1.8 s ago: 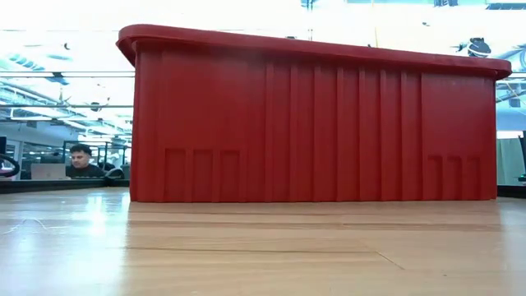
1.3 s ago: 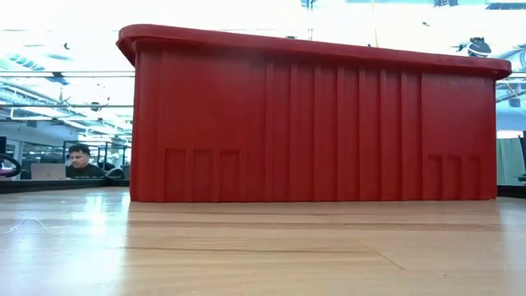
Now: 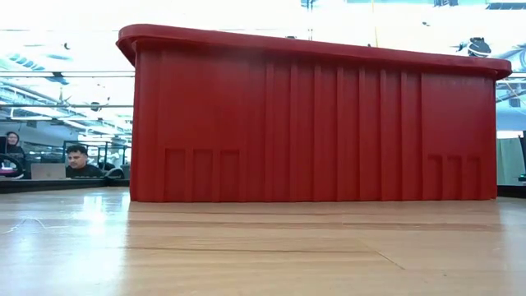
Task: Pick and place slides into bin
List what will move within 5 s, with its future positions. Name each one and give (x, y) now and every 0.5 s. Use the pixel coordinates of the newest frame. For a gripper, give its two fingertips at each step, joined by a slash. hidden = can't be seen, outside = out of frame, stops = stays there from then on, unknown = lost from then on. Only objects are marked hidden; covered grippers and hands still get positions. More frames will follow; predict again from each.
black slide sandal: hidden hidden (272, 0) (274, 0) hidden hidden hidden (275, 2) (297, 13) (320, 33) (331, 59)

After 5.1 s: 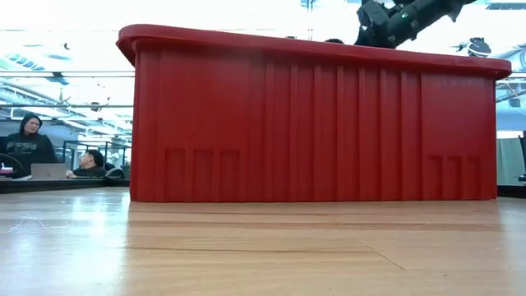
right gripper: (339, 63)/(344, 67) (338, 76)/(343, 80) (337, 94)/(342, 97) (337, 102)/(343, 105) (339, 106)/(346, 109) (341, 114)/(351, 118) (339, 115)/(354, 119) (337, 112)/(356, 116) (337, 94)/(354, 99) (335, 81)/(351, 87) (334, 79)/(348, 86)

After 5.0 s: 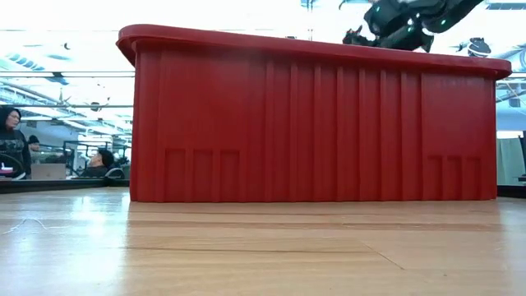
left gripper: outside outside outside outside outside outside (113, 0)/(117, 0) (124, 43)/(127, 45) (136, 64)/(138, 67) (148, 70)/(150, 73) (130, 52)/(132, 56)
right gripper: (334, 79)/(348, 86) (354, 5)/(360, 7) outside outside outside outside outside outside outside outside outside

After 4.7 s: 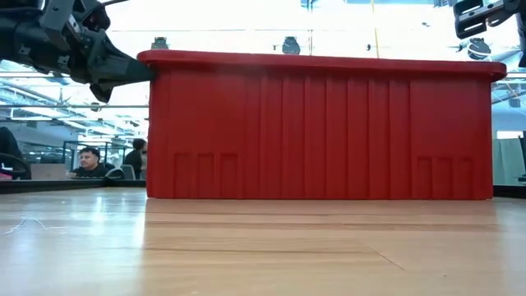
left gripper: (153, 72)/(155, 76) (115, 38)/(117, 43) (66, 9)/(68, 13) outside outside outside outside (29, 0)/(31, 2) (53, 14)/(56, 18) (56, 19)/(58, 23) (55, 18)/(58, 22)

